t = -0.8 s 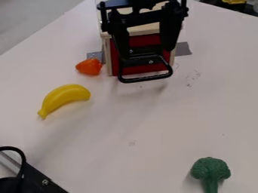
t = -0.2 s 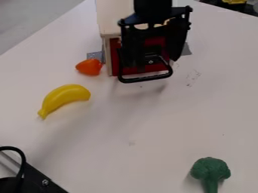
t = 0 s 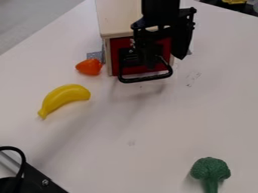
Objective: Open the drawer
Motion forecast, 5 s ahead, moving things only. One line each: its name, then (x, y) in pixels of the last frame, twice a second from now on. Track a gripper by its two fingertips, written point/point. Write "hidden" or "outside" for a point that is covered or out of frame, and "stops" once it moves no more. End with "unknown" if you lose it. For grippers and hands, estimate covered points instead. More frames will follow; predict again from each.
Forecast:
red drawer with black handle: (141, 56) (141, 56) (141, 56) (141, 56) (141, 56) (142, 56) (142, 56) (142, 56) (142, 59) (143, 61) (143, 65)
black robot gripper: (151, 69)/(181, 59) (154, 65)/(173, 53) (139, 74)/(155, 60) (130, 81)/(144, 66) (129, 84)/(142, 67) (129, 87)/(141, 69) (128, 90)/(138, 73) (127, 93)/(136, 77) (127, 97)/(135, 82) (127, 102)/(134, 88) (127, 111)/(135, 96)

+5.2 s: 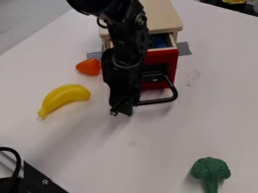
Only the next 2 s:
black robot gripper: (127, 115)/(135, 101) (127, 125)/(138, 110) (124, 126)/(144, 108) (126, 106)/(156, 98) (128, 98)/(164, 93)

